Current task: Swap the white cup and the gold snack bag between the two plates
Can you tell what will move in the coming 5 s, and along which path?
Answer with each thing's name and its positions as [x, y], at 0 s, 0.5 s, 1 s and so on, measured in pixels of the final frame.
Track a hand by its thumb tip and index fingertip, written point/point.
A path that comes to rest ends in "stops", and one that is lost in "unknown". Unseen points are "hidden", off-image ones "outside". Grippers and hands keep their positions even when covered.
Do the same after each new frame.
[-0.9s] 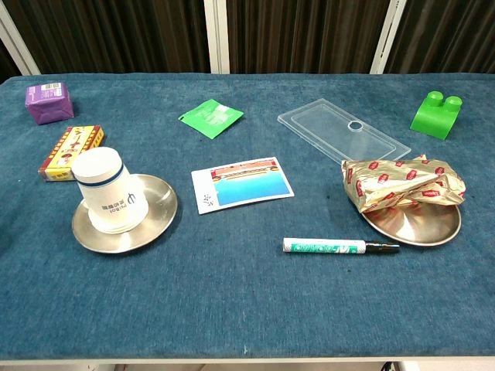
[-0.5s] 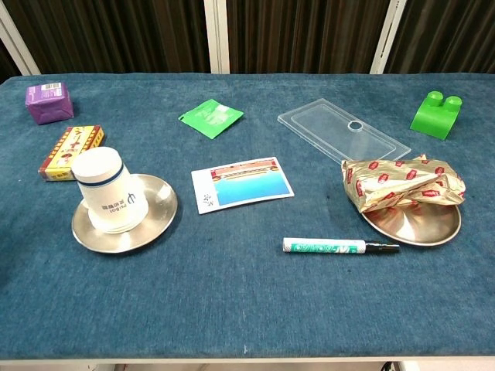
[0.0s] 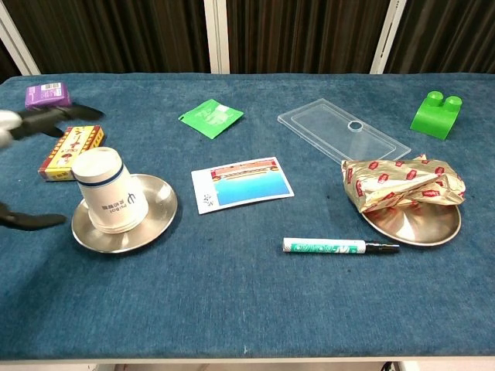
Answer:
white paper cup: [111, 191] [113, 186] [128, 160] [178, 137] [218, 141] [227, 145] stops
gold snack bag: [401, 184] [401, 184] [401, 184] [401, 184] [401, 184] [401, 184] [401, 184] [417, 189] [368, 158] [267, 216] [267, 217]
left robot hand: [66, 220]/[104, 115] [122, 214]/[150, 148] [140, 174]/[156, 137] [195, 144]/[202, 121] [233, 160]/[251, 101] [208, 148]/[237, 53] [67, 161]/[95, 59] [43, 162]/[73, 54] [19, 150]/[45, 36] [9, 145]/[34, 35] [6, 138]/[27, 26]
right robot hand: outside outside outside outside outside outside [419, 202]/[382, 145] [408, 199]/[398, 169] [364, 173]/[353, 133] [277, 213]/[235, 162] [288, 165]/[238, 62]

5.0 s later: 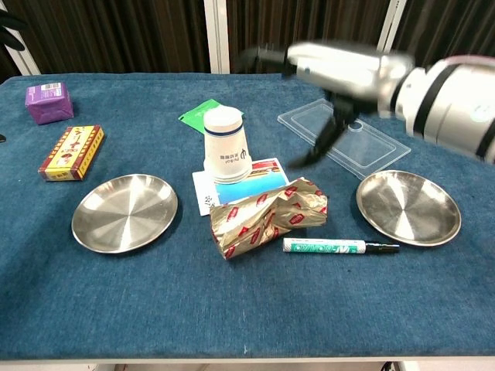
white paper cup: [227, 145] [227, 145] [237, 141] [279, 100] [361, 136] [414, 177] [407, 182] stops
gold snack bag: [267, 217] [267, 217] [267, 217] [267, 217] [267, 217] [267, 217] [267, 217] [267, 217] [266, 210] [242, 169] [175, 179]
left robot hand: [6, 138]/[27, 26] [3, 136]/[25, 29] [0, 134]/[22, 30] [0, 129]/[17, 25] [6, 159]/[38, 51] [28, 188]/[73, 73] [105, 210]/[153, 91] [230, 255]/[274, 156] [242, 242]/[279, 178] [224, 187]/[241, 141] [164, 192]/[176, 154]
right robot hand: [288, 165]/[238, 62] [259, 160]/[223, 91] [249, 150]/[225, 104] [295, 112]/[272, 58] [381, 148]/[353, 99] [452, 192]/[412, 126] [489, 191]/[441, 83] outside outside outside outside

